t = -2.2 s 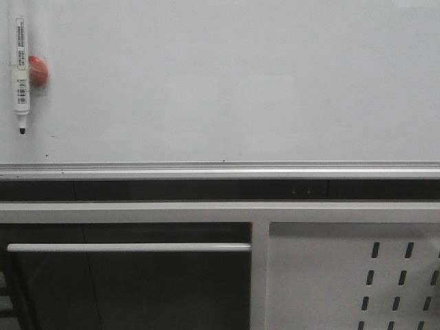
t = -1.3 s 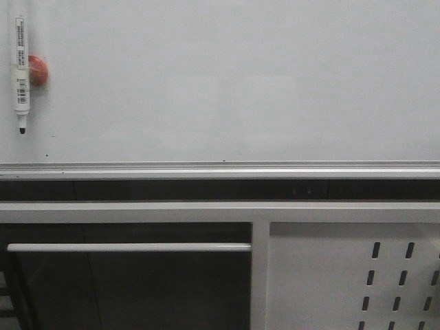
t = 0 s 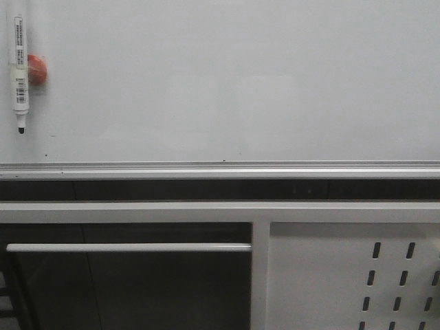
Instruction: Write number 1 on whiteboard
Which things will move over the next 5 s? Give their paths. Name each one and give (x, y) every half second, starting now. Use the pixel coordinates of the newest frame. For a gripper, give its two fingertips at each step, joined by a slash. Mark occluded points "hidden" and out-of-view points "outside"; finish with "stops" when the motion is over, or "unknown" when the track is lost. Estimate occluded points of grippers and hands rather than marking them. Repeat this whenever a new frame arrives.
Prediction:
white marker with red magnet: (21, 63) (21, 63) (21, 63) (21, 63) (21, 63) (21, 63) (21, 63) (21, 63) (21, 63) (24, 65) (49, 64)
left gripper: outside outside outside outside outside outside (2, 70)/(0, 70) (30, 87)/(0, 84) (36, 97)/(3, 92) (34, 95)/(15, 91) (59, 100)/(40, 90)

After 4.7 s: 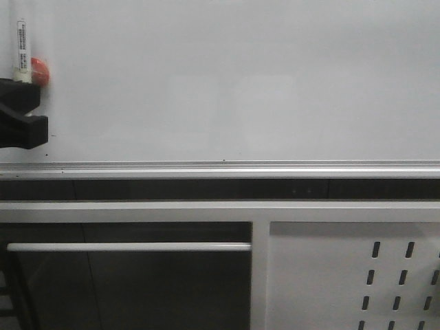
white marker with red magnet: (24, 66) (66, 63) (73, 19) (93, 82) (103, 99) (117, 102) (132, 107) (149, 94) (166, 81) (179, 71) (180, 68)
left gripper: (34, 96)/(16, 92) (76, 102)/(56, 88) (69, 58)/(53, 31) (67, 130)/(59, 100) (73, 148)/(67, 117) (86, 148)/(81, 118) (100, 149)/(96, 119) (117, 138)/(112, 106) (133, 126)/(128, 93) (145, 117)/(140, 83) (128, 115)/(120, 72)
right gripper: outside outside outside outside (292, 0)/(324, 0) (257, 18)/(290, 27) (213, 40)/(246, 62) (194, 43)/(232, 68) (175, 46)/(218, 74) (163, 50)/(205, 78) (181, 57)/(207, 72)

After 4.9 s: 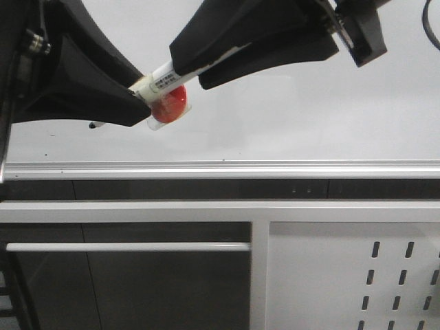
white marker with red magnet: (176, 71) (195, 58) (229, 44) (263, 29) (297, 14) (302, 7) (308, 0) (305, 28) (306, 60) (299, 87) (251, 99)
left gripper: (143, 116)/(139, 82) (67, 112)/(45, 32) outside outside outside outside outside outside outside outside outside
right gripper: (176, 60)/(202, 76) (199, 44)/(224, 55) (236, 36)/(257, 43) (272, 27)/(290, 30) (308, 19)/(323, 18) (313, 10)/(328, 9) (318, 0)/(333, 0) (313, 35)/(328, 33) (312, 66)/(327, 63) (303, 93)/(319, 90) (260, 102)/(277, 101)

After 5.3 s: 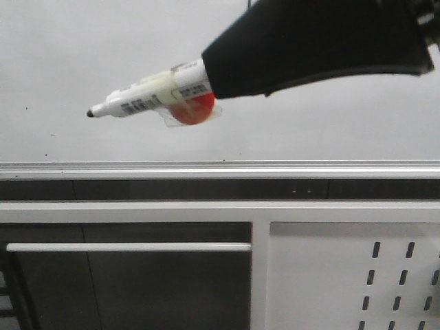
white marker with red magnet: (195, 79) (134, 73) (58, 59) (42, 60) (40, 62) (81, 89) (128, 95) (152, 80) (161, 52) (84, 36) (99, 59)
left gripper: outside outside outside (3, 113)/(5, 54) (11, 115)/(2, 67) (52, 142)/(44, 99) (98, 147)/(90, 108) (131, 134)/(119, 101) (155, 108)/(137, 82) (95, 89)/(73, 74) (108, 111)/(86, 103)
right gripper: (210, 76)/(230, 78) (143, 60)/(177, 68) (62, 41)/(103, 53) (44, 42)/(87, 54) (41, 45)/(85, 56) (85, 72)/(124, 80) (134, 76)/(168, 83) (169, 52)/(201, 56) (194, 9)/(227, 9) outside outside

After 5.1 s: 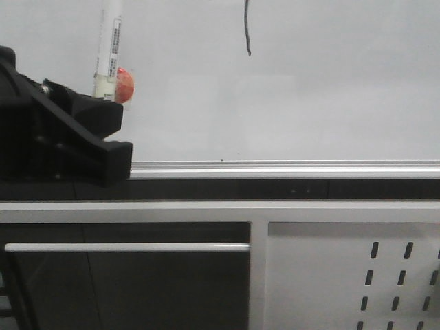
white marker with red magnet: (108, 66) (120, 110) (128, 87) (104, 42) (94, 38) (84, 34) (78, 39) (74, 50) (70, 61) (70, 64) (71, 65)
left gripper: (115, 117)/(93, 110) (128, 151)/(109, 147) (138, 129)/(119, 125) (117, 83)/(97, 79) (108, 77)/(88, 73) (100, 71)/(79, 68) (94, 74)/(73, 71) (90, 85)/(70, 81) (87, 95)/(66, 91) (88, 100)/(59, 94) (91, 103)/(52, 95)

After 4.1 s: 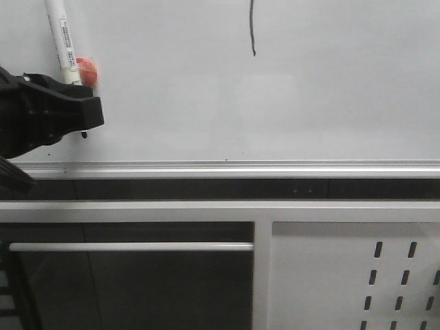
left gripper: (86, 97)/(65, 93) (89, 100)/(58, 94) (92, 104)/(50, 95) (95, 107)/(43, 96) outside outside outside outside outside outside outside

